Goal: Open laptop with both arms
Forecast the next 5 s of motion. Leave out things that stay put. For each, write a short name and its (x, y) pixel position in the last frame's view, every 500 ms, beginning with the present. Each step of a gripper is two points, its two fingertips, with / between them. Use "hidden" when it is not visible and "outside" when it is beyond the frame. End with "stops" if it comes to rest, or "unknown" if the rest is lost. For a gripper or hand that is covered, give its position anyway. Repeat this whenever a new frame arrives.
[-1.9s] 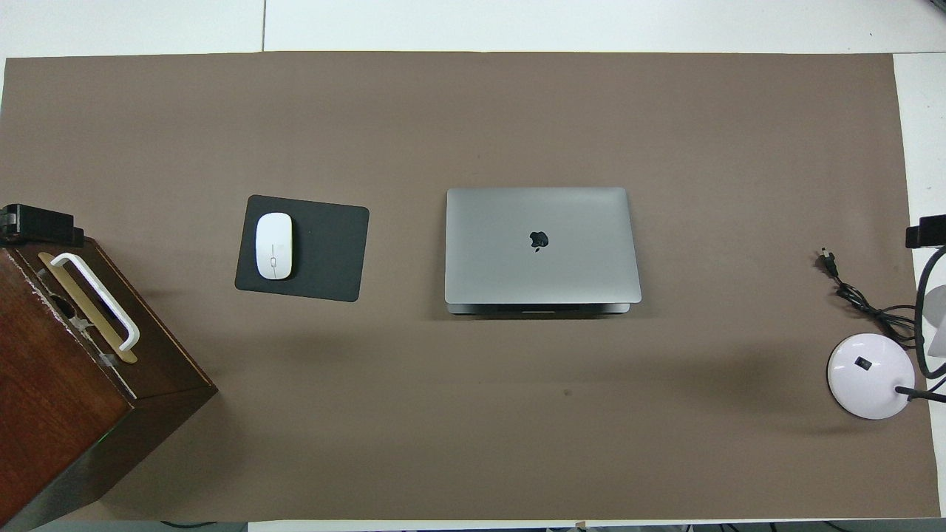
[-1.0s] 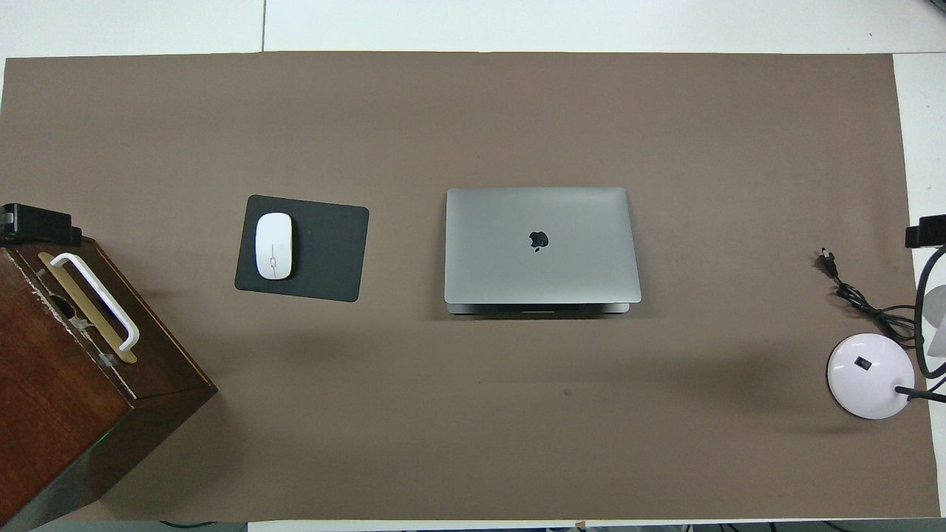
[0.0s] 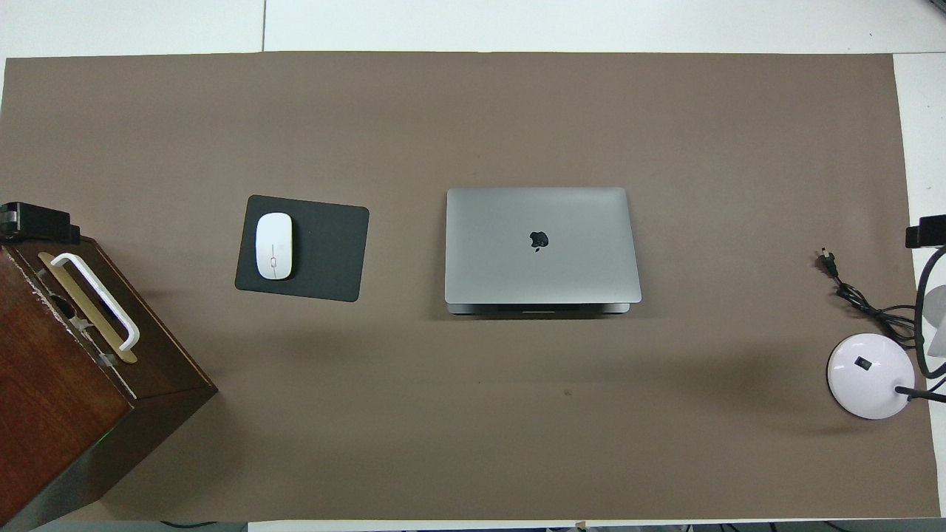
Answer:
robot's left gripper: (69, 235)/outside (39, 226)/(24, 228) (17, 199)/(16, 199) (22, 179)/(21, 179) (87, 193)/(87, 193) (184, 243)/(183, 243) (252, 285)/(252, 285) (329, 310)/(329, 309) (389, 323)/(388, 323) (420, 332)/(420, 332) (440, 342)/(440, 342)
robot's right gripper: outside/(914, 236) outside/(914, 236) outside/(920, 237) (893, 213)/(817, 208) (772, 233)/(710, 220) (666, 275)/(615, 253) (586, 305)/(547, 273) (569, 313)/(543, 271) (557, 311)/(537, 269) (539, 317)/(523, 275) (539, 320)/(526, 281)

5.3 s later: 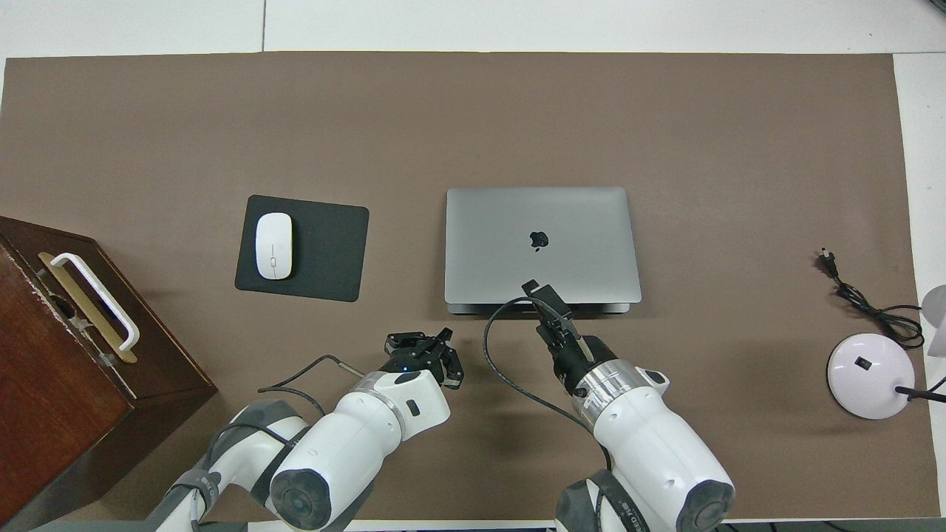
robot's left gripper: (448, 332)/(447, 332) (452, 314)/(452, 314) (452, 297)/(451, 297) (448, 286)/(448, 285) stops
robot's right gripper: (540, 323)/(527, 285) (528, 337)/(514, 299) (539, 330)/(527, 291) (546, 325)/(534, 286) (545, 324)/(533, 285) (544, 324)/(532, 285) (544, 316)/(533, 276) (539, 307)/(528, 267) (535, 302)/(523, 262) (531, 298)/(519, 257) (528, 293)/(516, 251)

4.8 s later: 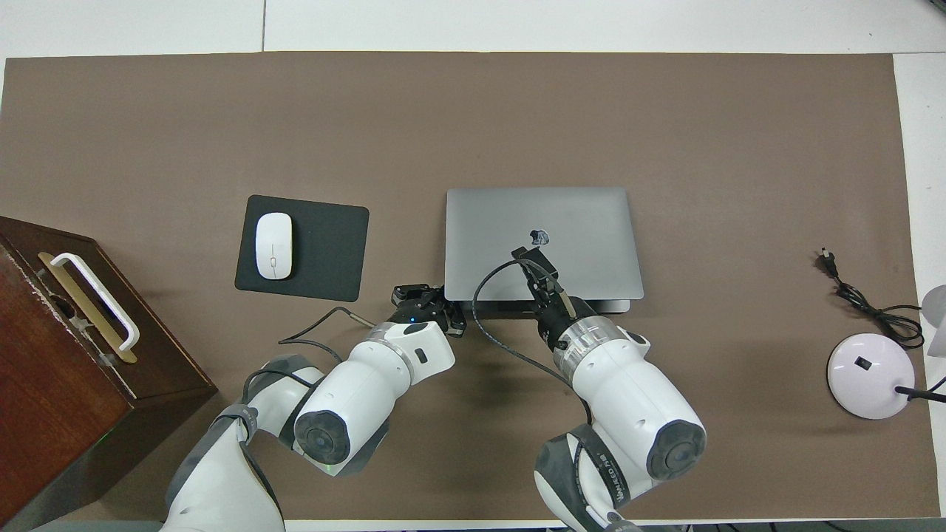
silver laptop: (541, 250) (542, 250) (542, 250) (542, 250) (542, 248) (542, 248) (541, 248) (541, 248) (541, 245) (541, 235) (542, 231)
robot's right gripper: (529, 294)/(517, 252) (524, 290)/(510, 246) (522, 279)/(505, 234) (535, 261)/(511, 214) (552, 243)/(522, 196) (574, 230)/(537, 187) (593, 217)/(549, 179) (614, 199)/(564, 167) (634, 180)/(579, 157) (651, 162)/(593, 144) (660, 152)/(602, 137)

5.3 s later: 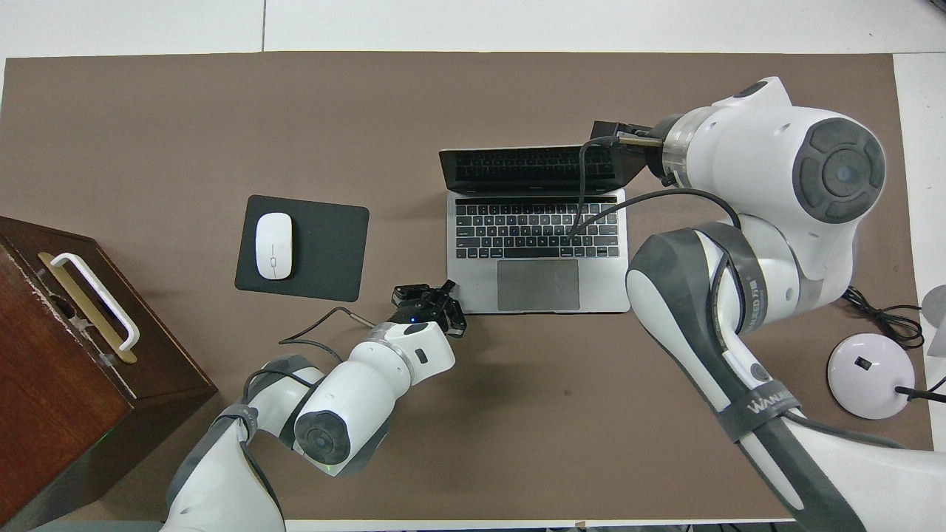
robot's left gripper: (451, 284)/(450, 283) (451, 284)/(450, 283) (451, 283)/(450, 283) (456, 283)/(455, 283) (456, 277)/(456, 277) (438, 267)/(437, 267) (389, 248)/(389, 248) (348, 224)/(347, 224) (239, 224)/(238, 224) (150, 227)/(149, 227) (34, 217)/(34, 216)
robot's right gripper: (662, 147)/(602, 134) (668, 140)/(609, 127) (690, 133)/(628, 123) (785, 143)/(716, 137) (930, 198)/(847, 193) outside/(904, 230) outside/(890, 238) outside/(885, 236) outside/(885, 239) outside/(885, 239) outside/(879, 240)

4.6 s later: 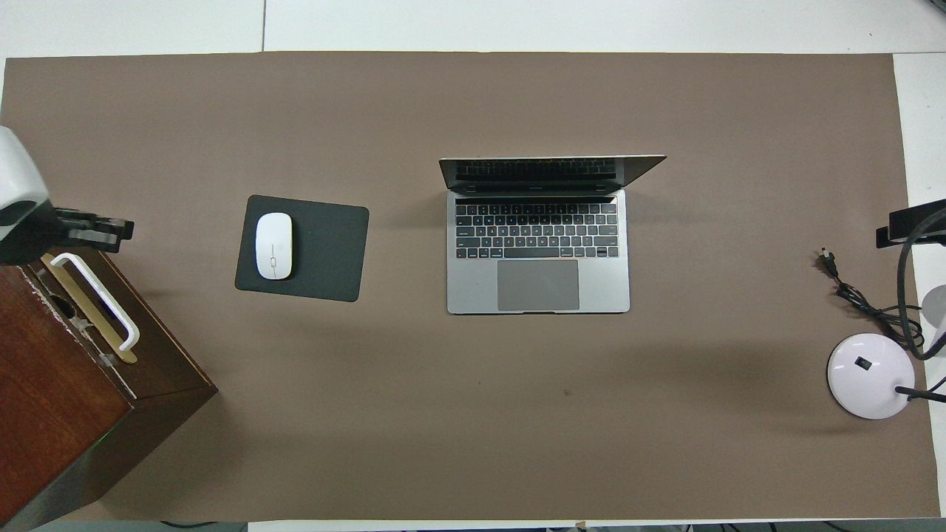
robot's left gripper: (125, 227)/(124, 227) (24, 210)/(24, 210) (27, 198)/(27, 198) (54, 204)/(54, 204) (55, 207)/(55, 208) (59, 206)/(56, 206) (78, 200)/(13, 204) (76, 198)/outside (82, 199)/(2, 203) stops

